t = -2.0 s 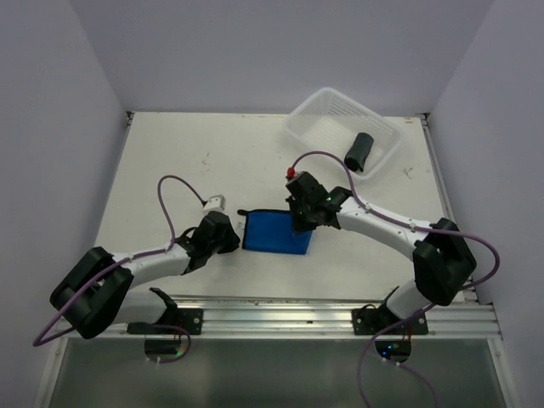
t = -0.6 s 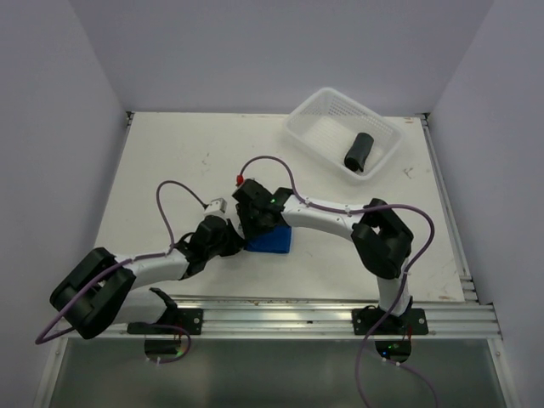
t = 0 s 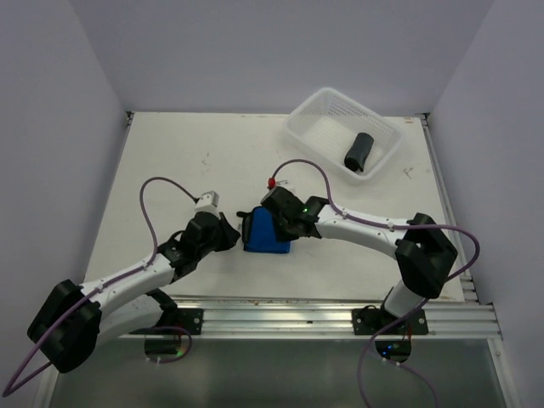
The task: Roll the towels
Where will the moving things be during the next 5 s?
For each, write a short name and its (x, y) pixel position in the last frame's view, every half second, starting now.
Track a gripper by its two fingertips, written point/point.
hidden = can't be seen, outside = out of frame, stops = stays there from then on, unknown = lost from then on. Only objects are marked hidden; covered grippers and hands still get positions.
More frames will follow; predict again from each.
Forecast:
blue towel: (267, 230) (267, 231) (270, 232) (271, 231) (271, 232) (271, 234) (273, 236) (273, 236) (274, 239) stops
robot's left gripper: (237, 234)/(239, 233) (249, 227)/(250, 227) (253, 234)/(255, 233) (255, 243)/(257, 243) (252, 245)/(253, 245) (255, 249)/(255, 249) (258, 252)/(258, 252) (258, 252)/(258, 252) (256, 251)/(258, 251) (271, 219)/(279, 217) (296, 215)/(305, 215)
robot's right gripper: (279, 237)/(282, 236) (283, 247)/(285, 247) (279, 240)/(283, 239) (288, 219)/(291, 219) (286, 223)/(290, 222) (291, 234)/(300, 235) (288, 249)/(298, 252) (290, 253)/(297, 255) (293, 256)/(293, 256) (297, 259)/(297, 259) (300, 257)/(300, 257)

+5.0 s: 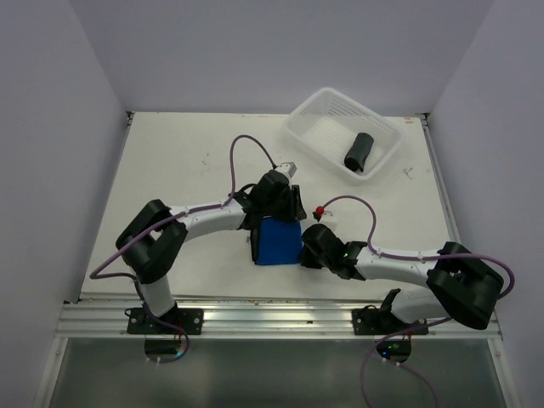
blue towel: (277, 241) (277, 240) (278, 239) (279, 238) (277, 240) (275, 243) (273, 246) (272, 249) stops
robot's left gripper: (296, 215)/(305, 216) (292, 221)/(302, 223) (294, 221)/(303, 224) (297, 220)/(297, 220) (294, 221)/(294, 221) (287, 227)/(287, 227) (281, 230)/(281, 230) (279, 232)/(279, 232) (277, 228)/(277, 228) stops
robot's right gripper: (299, 257)/(300, 257) (299, 257)/(299, 257) (299, 257)/(299, 257) (296, 255)/(297, 255) (304, 251)/(305, 251) (298, 262)/(299, 262) (296, 266)/(296, 266) (293, 270)/(294, 268) (286, 280)/(295, 270) (308, 258)/(312, 258) (306, 255)/(309, 258)

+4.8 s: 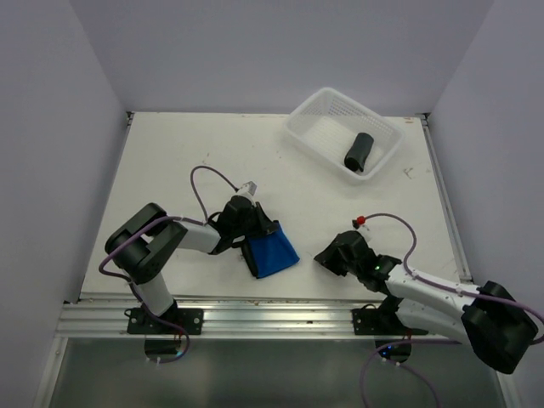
robot's left gripper: (275, 227)/(275, 227) (275, 227)/(275, 227) (275, 227)/(275, 227) (275, 227)/(275, 227) (275, 227)/(275, 227) (275, 227)/(275, 227) (274, 229)/(274, 229) (265, 231)/(270, 230) (257, 220)/(265, 218) (271, 233)/(280, 231) (267, 238)/(276, 237)
robot's right gripper: (315, 258)/(319, 261) (297, 254)/(301, 258) (294, 253)/(299, 258) (289, 251)/(294, 257) (280, 257)/(284, 261) (276, 262)/(278, 263) (280, 265)/(280, 265) (286, 268)/(286, 268) (291, 270)/(291, 270) stops

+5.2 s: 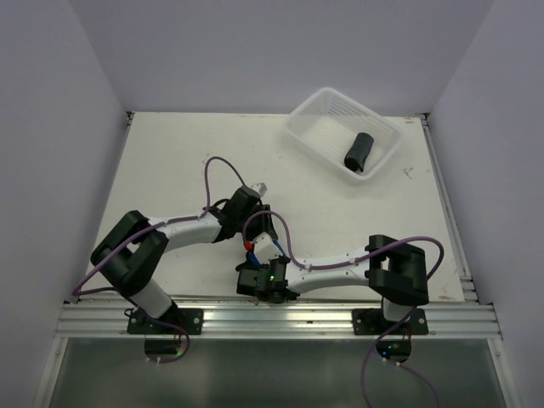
blue towel: (267, 257) (266, 257) (263, 260) (260, 266) (259, 273) (259, 274) (260, 275) (260, 277) (261, 280) stops
robot's left gripper: (268, 238)/(277, 237) (273, 241)/(273, 241) (266, 234)/(266, 234) (260, 238)/(260, 238) (244, 223)/(250, 223) (259, 228)/(261, 228) (276, 255)/(276, 256) (266, 265)/(266, 265) stops
robot's right gripper: (290, 271)/(290, 271) (288, 272)/(288, 272) (276, 268)/(276, 268) (270, 281)/(270, 281) (271, 291)/(271, 291) (271, 291)/(271, 291) (272, 291)/(272, 291) (272, 291)/(272, 288) (271, 289)/(280, 279) (282, 273)/(296, 271) (267, 281)/(277, 282)

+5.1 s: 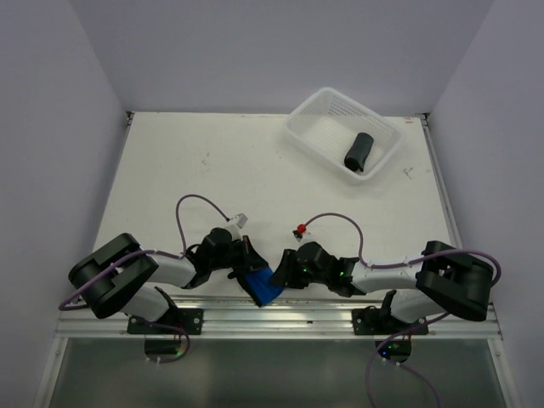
blue towel: (259, 282) (254, 282) (253, 274) (253, 265) (253, 259) (251, 253) (246, 249) (242, 257) (245, 262) (249, 267) (249, 268)
robot's left gripper: (267, 263)/(267, 263) (267, 258)/(267, 258) (262, 220)/(262, 220) (261, 222)/(261, 222) (259, 225)/(259, 225) (245, 204)/(245, 204) (250, 200)/(250, 200) (252, 232)/(252, 232) (248, 248)/(248, 248) stops
robot's right gripper: (269, 282)/(275, 282) (263, 286)/(265, 285) (262, 276)/(264, 275) (267, 267)/(269, 265) (265, 267)/(267, 265) (264, 251)/(267, 250) (263, 254)/(265, 252) (253, 264)/(254, 262) (255, 267)/(256, 265) (257, 268)/(268, 260) (270, 257)/(284, 253)

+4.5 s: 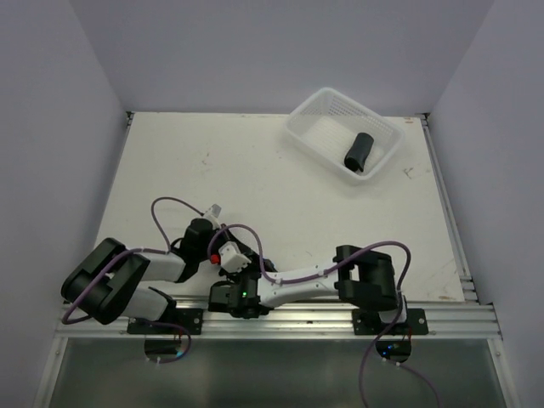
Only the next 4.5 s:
blue towel: (249, 268) (249, 268) (249, 269) (246, 273) (244, 274) (246, 261) (242, 258) (237, 267) (238, 277) (241, 280)
robot's left gripper: (250, 249)/(250, 249) (250, 249)/(250, 249) (250, 250)/(250, 250) (248, 251)/(248, 251) (248, 249)/(248, 249) (253, 210)/(253, 210) (253, 220)/(253, 220) (243, 239)/(243, 239) (246, 257)/(246, 257) (249, 263)/(249, 263)
robot's right gripper: (257, 268)/(268, 260) (272, 256)/(286, 251) (261, 264)/(272, 265) (258, 275)/(267, 274) (258, 280)/(259, 280) (265, 264)/(265, 264) (259, 266)/(259, 266) (249, 274)/(249, 273) (250, 277)/(250, 277) (253, 279)/(254, 278)

